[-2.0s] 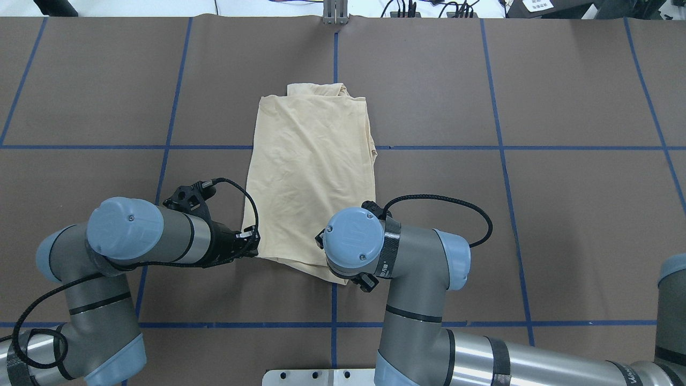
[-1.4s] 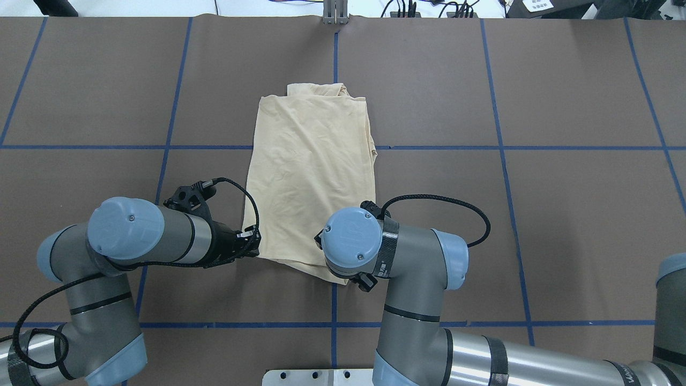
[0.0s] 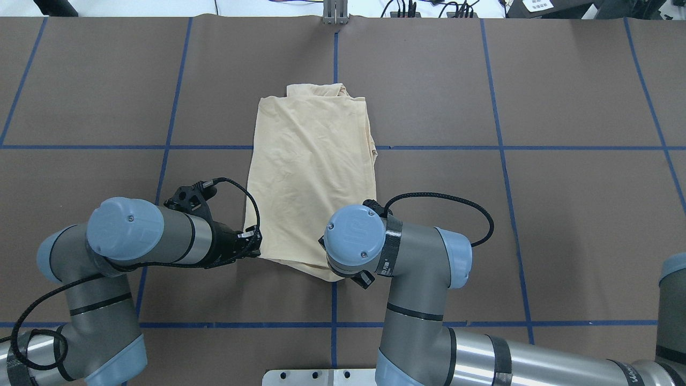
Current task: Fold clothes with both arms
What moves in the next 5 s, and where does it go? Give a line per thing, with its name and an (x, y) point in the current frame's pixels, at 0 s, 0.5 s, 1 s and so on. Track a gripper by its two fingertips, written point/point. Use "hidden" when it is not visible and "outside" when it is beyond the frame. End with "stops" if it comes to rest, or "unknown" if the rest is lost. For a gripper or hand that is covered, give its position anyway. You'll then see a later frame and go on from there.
cream garment: (311, 181) (317, 199) (312, 221) (309, 225) (303, 204) (302, 191) (301, 185) (300, 183) stops
robot's left gripper: (256, 251)/(257, 251) (262, 272)/(263, 272) (269, 313)/(270, 312) (269, 318)/(271, 318) (257, 276)/(258, 276) (241, 214)/(242, 214) (240, 175)/(241, 174) (232, 163)/(233, 162) (237, 160)/(239, 160) (240, 159)/(241, 158) (219, 154)/(245, 142)
robot's right gripper: (343, 265)/(344, 266) (360, 274)/(361, 275) (365, 296)/(366, 297) (359, 283)/(361, 284) (350, 235)/(352, 236) (335, 194)/(336, 195) (322, 151)/(324, 152) (323, 136)/(324, 137) (320, 133)/(321, 134) (318, 132)/(319, 133) (314, 115)/(334, 129)

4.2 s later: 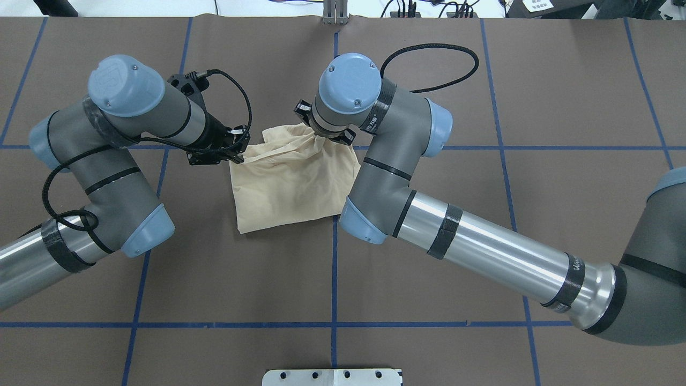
robot's left gripper: (240, 159)/(241, 158) (233, 158)/(244, 153) (205, 148)/(242, 131) (174, 150)/(212, 137) (160, 148)/(199, 136) (153, 142)/(192, 130) (146, 138)/(186, 127) (142, 134)/(182, 123) (127, 115)/(168, 109) (88, 103)/(130, 103) (6, 78)/(50, 89)
robot's right gripper: (318, 132)/(319, 133) (317, 127)/(323, 131) (307, 110)/(339, 131) (302, 134)/(341, 143) (316, 151)/(353, 142) (308, 146)/(344, 137) (302, 139)/(337, 130) (297, 129)/(332, 120) (304, 115)/(343, 108) (389, 108)/(430, 104) (522, 112)/(565, 100)

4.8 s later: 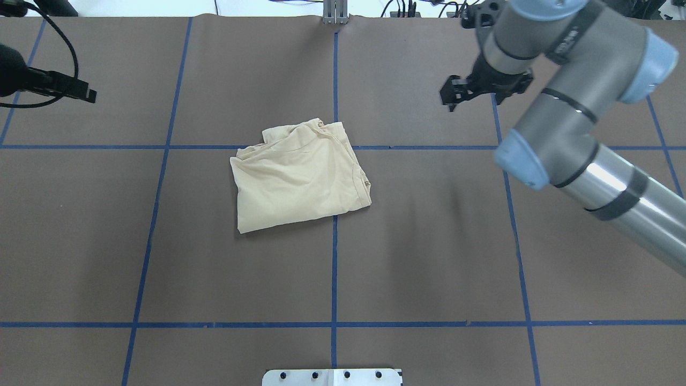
robot's left gripper: (39, 88)/(82, 96) outside/(6, 79) outside outside outside outside outside outside outside stops
robot's right gripper: (469, 109)/(512, 101) (609, 110)/(651, 95) outside outside outside outside outside outside outside stops

